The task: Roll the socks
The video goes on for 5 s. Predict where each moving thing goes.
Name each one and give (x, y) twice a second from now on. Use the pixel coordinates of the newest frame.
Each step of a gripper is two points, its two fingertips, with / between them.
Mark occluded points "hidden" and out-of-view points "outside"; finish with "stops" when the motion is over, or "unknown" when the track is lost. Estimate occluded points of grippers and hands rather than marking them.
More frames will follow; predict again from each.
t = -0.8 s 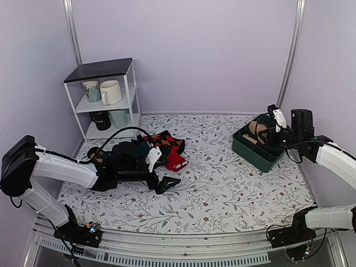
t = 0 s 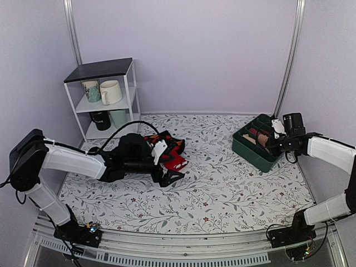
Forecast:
green divided bin: (260, 143) (259, 143) (253, 150) (245, 157) stops
brown rolled sock: (264, 140) (258, 147) (243, 147) (234, 144) (236, 134) (227, 141) (218, 146) (215, 145) hidden (217, 150) (219, 150)
beige rolled sock: (250, 139) (249, 139) (238, 142) (228, 147) (228, 147) hidden hidden hidden hidden (228, 147) (230, 147)
maroon rolled sock: (256, 133) (256, 133) hidden (241, 145) hidden hidden hidden hidden hidden (241, 145) (243, 145)
robot's left gripper: (174, 158)/(183, 175) (173, 159)/(182, 176) (171, 158)/(180, 176) (164, 150)/(175, 169) (152, 136)/(170, 150) (153, 139)/(170, 153) (148, 148)/(164, 164) (152, 148)/(166, 166) (155, 152)/(168, 171) (156, 151)/(168, 171) (153, 149)/(167, 168)
robot's right gripper: (267, 144)/(272, 143) (261, 152)/(265, 151) (240, 162)/(244, 162) (235, 146)/(239, 146) (239, 133)/(243, 133) (222, 142)/(226, 142) (218, 148)/(222, 148) (216, 148)/(220, 149) (214, 148)/(221, 149) (213, 145)/(223, 146) (221, 142)/(234, 142)

